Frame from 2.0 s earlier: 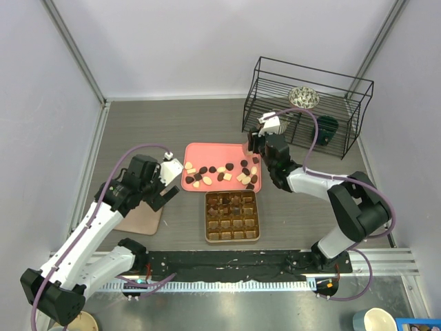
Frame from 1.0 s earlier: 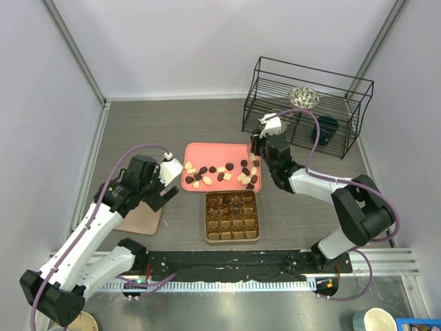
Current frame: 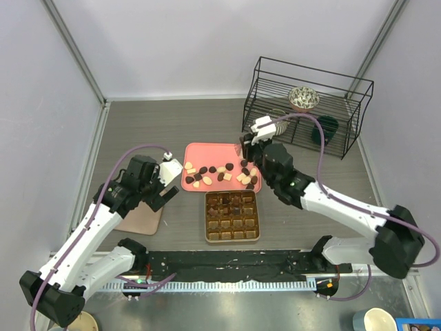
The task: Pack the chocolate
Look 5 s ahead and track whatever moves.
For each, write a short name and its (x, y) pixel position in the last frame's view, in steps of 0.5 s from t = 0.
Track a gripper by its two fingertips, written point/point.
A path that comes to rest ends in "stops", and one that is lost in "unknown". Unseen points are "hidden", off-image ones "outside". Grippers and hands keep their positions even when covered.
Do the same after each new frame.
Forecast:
white square chocolate: hidden (242, 201) hidden hidden (248, 209) stops
metal tongs: (243, 148) (242, 193) (250, 199) (249, 199) (237, 186) (196, 154) (188, 155) (188, 158) (191, 159) (197, 150) (208, 173)
robot's left gripper: (144, 178)/(161, 198) (145, 178)/(162, 198) (145, 179)/(162, 198) (144, 179)/(162, 198) (143, 178)/(162, 197) (130, 180)/(152, 192) stops
robot's right gripper: (242, 137)/(248, 135) (241, 183)/(247, 180) (248, 194)/(254, 191) (243, 195)/(254, 190) (233, 173)/(242, 169) (192, 146)/(200, 142) (182, 148)/(191, 143) (184, 153)/(193, 147) (188, 153)/(194, 149) (194, 144)/(201, 140) (206, 163)/(212, 157)

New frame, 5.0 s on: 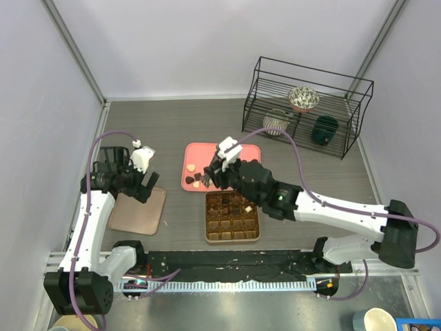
white square chocolate: hidden (216, 213) (215, 218) (213, 220) stops
dark oval chocolate: (207, 170) (207, 170) (207, 170) (207, 170) (207, 170) (207, 170) (207, 170) (209, 170) (210, 170) (213, 162) hidden
metal tongs: (209, 176) (213, 207) (213, 204) (212, 188) (208, 163) (203, 154) (203, 156) (206, 160) (208, 160) (212, 154) (226, 186)
robot's right gripper: (206, 168)/(212, 162) (211, 200)/(217, 194) (208, 204)/(217, 195) (210, 198)/(218, 190) (205, 144)/(214, 139) (198, 146)/(206, 141) (199, 149)/(208, 144) (203, 154)/(211, 149) (205, 155)/(211, 151) (209, 146)/(214, 142) (223, 181)/(228, 176)

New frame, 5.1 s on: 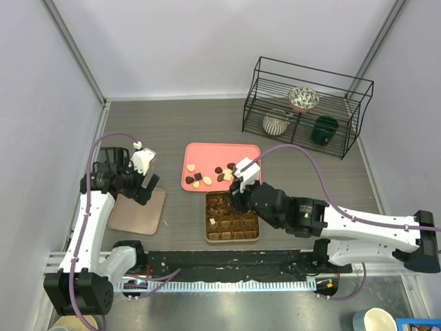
metal tongs: (231, 200) (232, 203) (230, 205) (225, 209) (223, 200) (218, 181) (213, 161) (212, 157) (214, 159) (216, 160) (218, 159)
robot's right gripper: (227, 191)/(232, 187) (229, 197)/(235, 193) (226, 198)/(232, 194) (222, 205)/(230, 199) (222, 201)/(230, 195) (216, 154)/(224, 150) (209, 149)/(217, 144) (207, 149)/(217, 144) (211, 153)/(220, 147) (214, 155)/(224, 150) (217, 154)/(223, 151)

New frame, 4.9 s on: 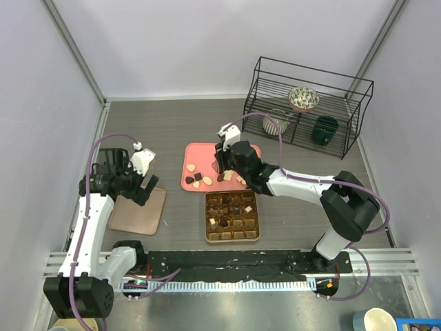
dark round chocolate: (220, 170) (224, 168) (230, 191) (236, 210) (238, 215) (237, 223) stops
metal tongs: (218, 160) (221, 159) (231, 183) (238, 203) (240, 208) (241, 207) (231, 162) (227, 152) (225, 152) (229, 156) (231, 158)
robot's right gripper: (217, 154)/(223, 151) (219, 149)/(224, 146) (234, 158)/(240, 154) (239, 195)/(244, 191) (238, 201)/(245, 196) (238, 200)/(246, 194) (230, 154)/(238, 150) (224, 146)/(233, 142) (224, 146)/(234, 142) (228, 150)/(238, 146) (232, 152)/(239, 149)

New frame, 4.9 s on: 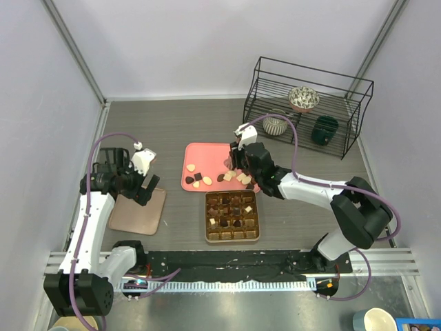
dark heart-shaped chocolate: (234, 166) (236, 165) (242, 169) (253, 200) (251, 209) (250, 216) (249, 221) stops
metal tongs: (231, 158) (234, 157) (243, 163) (255, 192) (253, 200) (246, 190) (237, 175) (240, 145) (243, 136) (235, 138) (219, 140)
robot's right gripper: (232, 152)/(240, 149) (234, 150)/(240, 147) (242, 158)/(249, 156) (253, 185)/(259, 182) (248, 194)/(254, 191) (246, 197)/(255, 192) (239, 175)/(246, 171) (235, 133)/(244, 130) (240, 134)/(251, 132) (240, 142)/(252, 140) (240, 140)/(249, 139)

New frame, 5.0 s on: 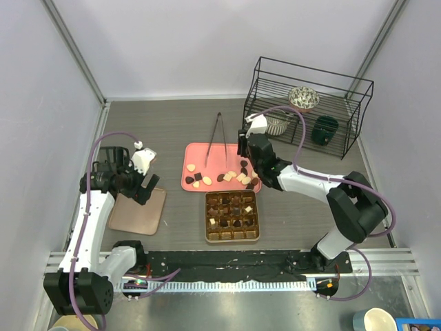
metal tongs: (217, 141) (217, 141) (217, 141) (218, 140) (215, 136) (208, 127) (215, 130) (205, 135) (196, 133) (193, 114) (191, 94)
robot's left gripper: (129, 183)/(149, 196) (132, 183)/(152, 196) (131, 180)/(152, 193) (131, 179)/(152, 192) (149, 162)/(166, 178) (178, 149)/(181, 170) (194, 168)/(189, 194) (197, 178)/(190, 196) (198, 180)/(192, 193) (198, 182)/(198, 183) (199, 183)/(199, 183)
robot's right gripper: (239, 140)/(249, 138) (222, 130)/(232, 129) (221, 149)/(228, 147) (226, 150)/(227, 149) (228, 148)/(228, 148) (219, 143)/(219, 143) (220, 148)/(220, 148) (208, 153)/(208, 153) (198, 152)/(198, 151) (192, 157)/(192, 157) (219, 147)/(231, 131)

